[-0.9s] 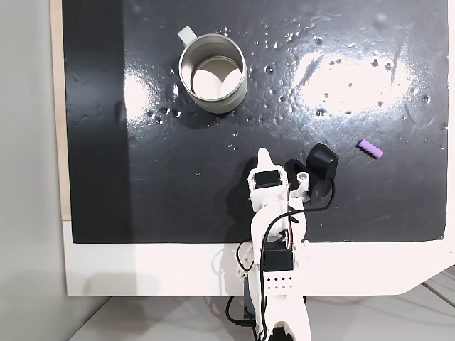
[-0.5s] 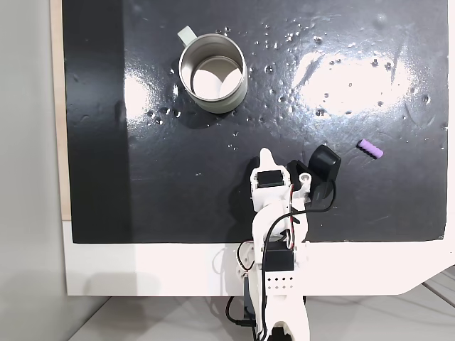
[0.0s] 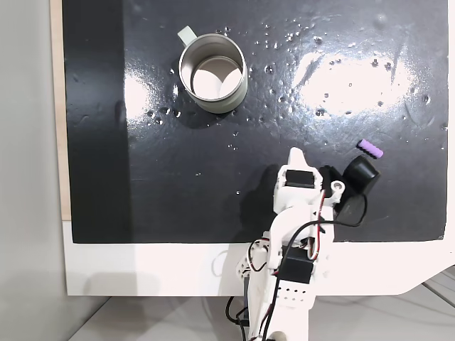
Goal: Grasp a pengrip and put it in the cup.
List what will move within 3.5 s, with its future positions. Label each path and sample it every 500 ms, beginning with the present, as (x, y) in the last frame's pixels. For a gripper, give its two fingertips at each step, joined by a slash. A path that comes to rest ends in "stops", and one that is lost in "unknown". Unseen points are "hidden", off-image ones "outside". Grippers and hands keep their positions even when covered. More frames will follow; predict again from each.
purple pen grip: (370, 148) (370, 148) (370, 148) (371, 149) (371, 150) (365, 142) (291, 109) (230, 78)
gripper: (301, 150)/(301, 150) (347, 144)/(349, 140) (376, 148)/(391, 126) (376, 154)/(388, 133) (374, 156)/(375, 154) (381, 140)/(381, 139) (287, 95)/(287, 94) (231, 68)/(231, 67)

